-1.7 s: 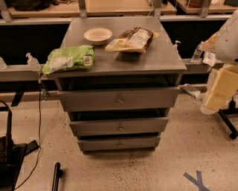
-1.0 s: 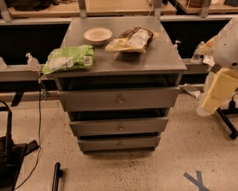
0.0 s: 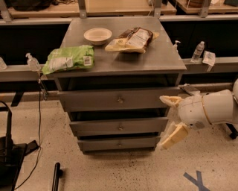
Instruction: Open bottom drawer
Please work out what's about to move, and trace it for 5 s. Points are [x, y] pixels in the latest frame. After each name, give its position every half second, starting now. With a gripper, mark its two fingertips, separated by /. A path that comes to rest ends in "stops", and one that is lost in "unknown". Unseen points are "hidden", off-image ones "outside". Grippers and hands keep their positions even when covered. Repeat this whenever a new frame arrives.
robot gripper with yellow fingers: [160, 98]/[160, 148] [155, 109]/[157, 157] [151, 119]/[154, 166] [146, 134]/[151, 177] [141, 139]/[146, 179] [137, 139]/[141, 178] [136, 138]/[140, 176] [138, 141]/[142, 179] [140, 144]/[144, 181] stops

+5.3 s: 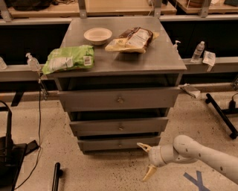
robot gripper with yellow fingers: [137, 143]/[142, 181] [139, 144]/[143, 180] [139, 145]/[143, 179] [141, 144]/[143, 179] [140, 144]/[143, 178] [138, 145]/[142, 179] [136, 145]/[141, 178] [136, 144]/[140, 175] [135, 141]/[140, 171] [134, 137]/[139, 166] [134, 134]/[138, 161]

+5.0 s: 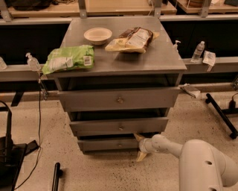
robot gripper with yellow fingers: [134, 134]/[138, 161] [136, 133]/[137, 158] [137, 135]/[137, 153] [138, 137]/[138, 148] [138, 137]/[138, 148] [138, 137]/[138, 147] [138, 137]/[138, 147] [138, 137]/[139, 151] [138, 136]/[141, 159] [133, 137]/[138, 165] [124, 142]/[128, 165]

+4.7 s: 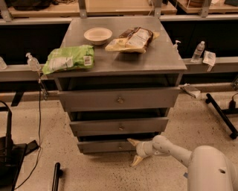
robot gripper with yellow fingers: [128, 139]/[132, 166] [122, 143]/[126, 165] [121, 142]/[127, 167] [122, 139]/[130, 170] [126, 137]/[133, 166] [130, 134]/[135, 162] [131, 134]/[136, 162] [132, 134]/[137, 162] [132, 136]/[137, 164] [130, 138]/[137, 167] [130, 140]/[137, 168]

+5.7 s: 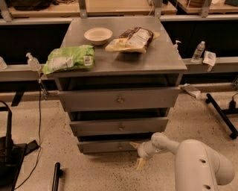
robot gripper with yellow fingers: [130, 143]/[138, 170] [133, 139]/[140, 166] [137, 136]/[143, 162] [139, 136]/[144, 162] [141, 138]/[147, 166] [143, 146]/[149, 172] [141, 145]/[149, 175] [143, 144]/[151, 173] [146, 142]/[153, 170] [145, 139]/[153, 167] [144, 137]/[151, 164]

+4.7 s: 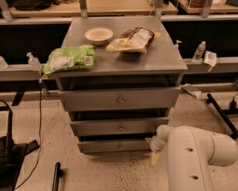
robot gripper with yellow fingers: [145, 138]/[153, 166] [143, 137]/[151, 164] [142, 137]/[150, 164] [142, 137]/[148, 162] [142, 138]/[146, 160] [142, 138]/[146, 160] [142, 138]/[147, 161] [142, 138]/[147, 162] stops

